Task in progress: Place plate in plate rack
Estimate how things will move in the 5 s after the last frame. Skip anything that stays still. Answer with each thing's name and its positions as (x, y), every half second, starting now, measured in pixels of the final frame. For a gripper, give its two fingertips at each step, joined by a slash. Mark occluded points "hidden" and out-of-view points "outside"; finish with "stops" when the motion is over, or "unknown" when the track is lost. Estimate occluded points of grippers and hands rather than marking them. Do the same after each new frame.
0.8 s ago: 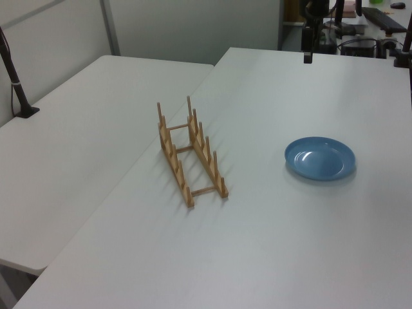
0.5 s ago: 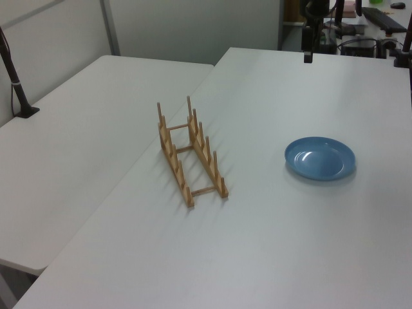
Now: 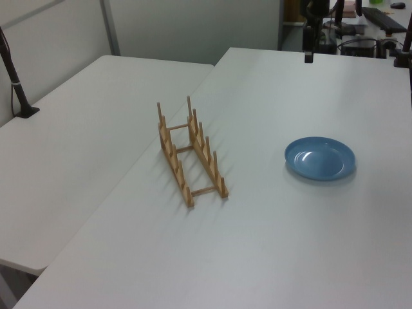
blue plate: (320, 158) (320, 158) (320, 158) (320, 158) (321, 158) (319, 157) (307, 140) (270, 97) (225, 79) (194, 84) (184, 85)
gripper: (315, 50)/(309, 63) (313, 69)/(321, 82) (314, 111)/(322, 123) (313, 137)/(314, 141) (312, 137)/(313, 140) (313, 138)/(314, 141) (304, 119)/(305, 120) (277, 70)/(277, 71) (241, 51)/(241, 51) (217, 66)/(216, 67) (210, 61)/(209, 62)

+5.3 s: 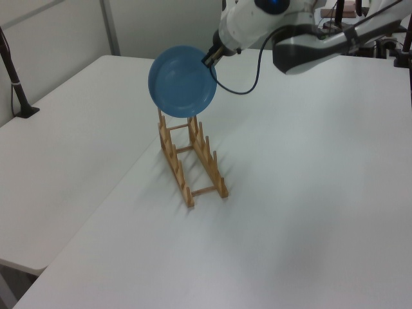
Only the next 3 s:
blue plate: (182, 82) (179, 94) (181, 115) stops
gripper: (208, 59)/(207, 60) (204, 72)/(203, 73) (203, 88)/(200, 92) (208, 74)/(195, 89) (236, 63)/(216, 78) (300, 51)/(293, 63) (319, 49)/(313, 61)

